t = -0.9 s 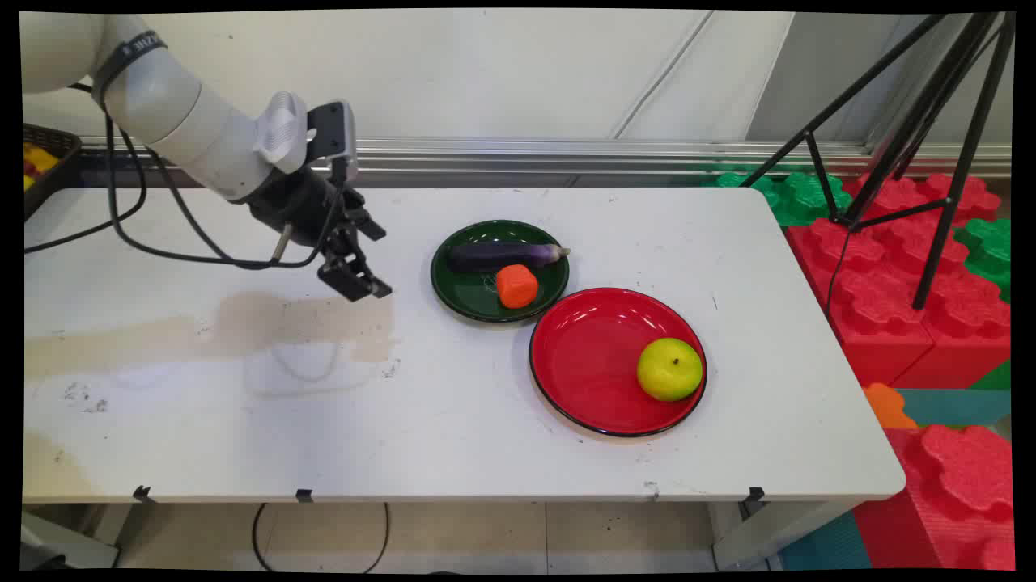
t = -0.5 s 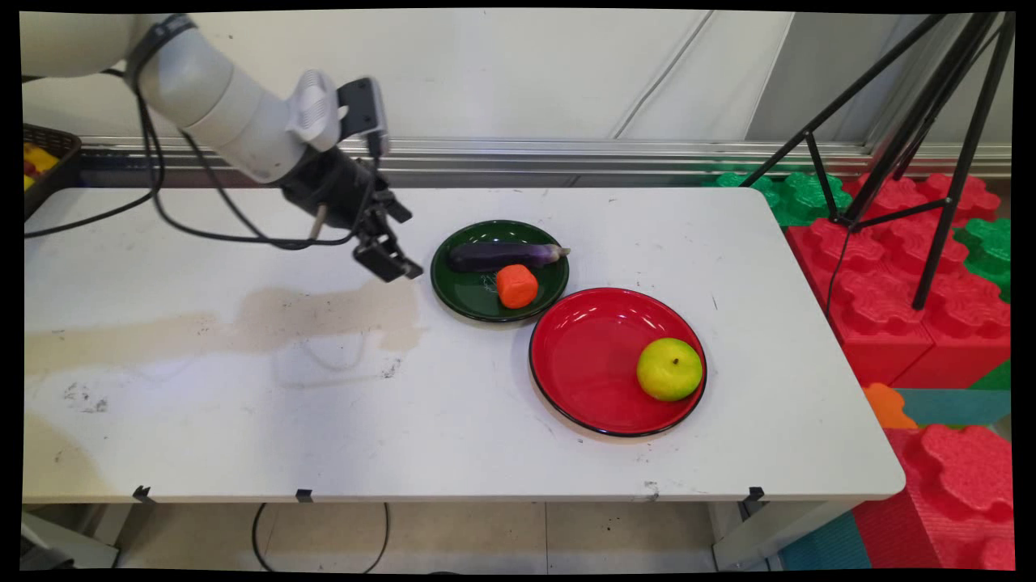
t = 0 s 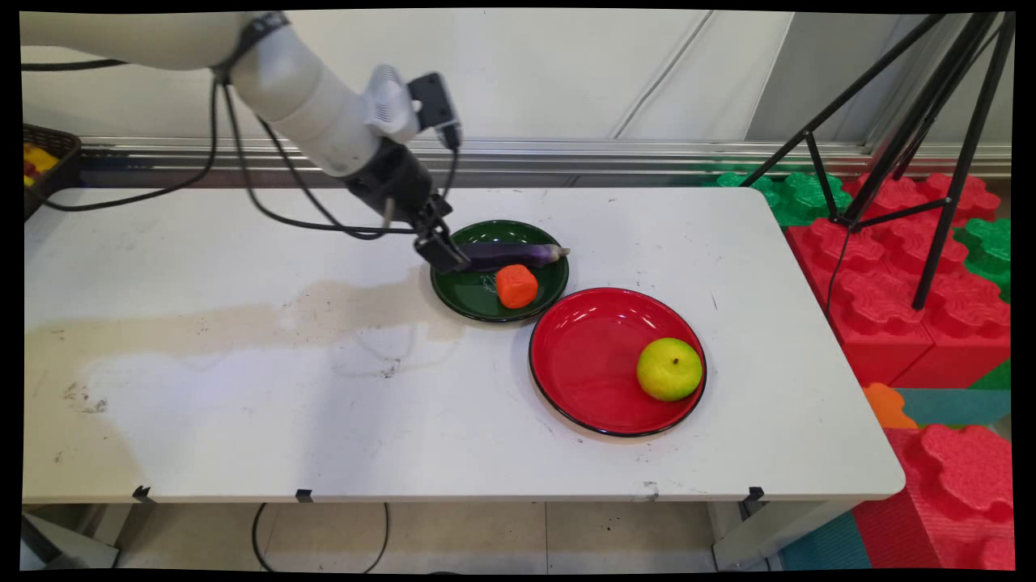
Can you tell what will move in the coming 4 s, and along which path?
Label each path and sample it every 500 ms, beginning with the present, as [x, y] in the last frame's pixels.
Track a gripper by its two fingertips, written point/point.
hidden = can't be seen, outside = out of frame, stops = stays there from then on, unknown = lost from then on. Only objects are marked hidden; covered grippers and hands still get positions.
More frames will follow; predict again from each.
orange carrot piece: [516, 286] [516, 286] [516, 286] [516, 286] [515, 286] [508, 277] [512, 254] [536, 291] [554, 327]
black robot gripper: [465, 267]/[448, 212] [494, 282]/[478, 228] [517, 293]/[502, 242] [523, 294]/[509, 253] [523, 294]/[512, 272] [518, 285]/[507, 262] [523, 262]/[512, 239] [545, 303]/[535, 278] [561, 342]/[551, 314]

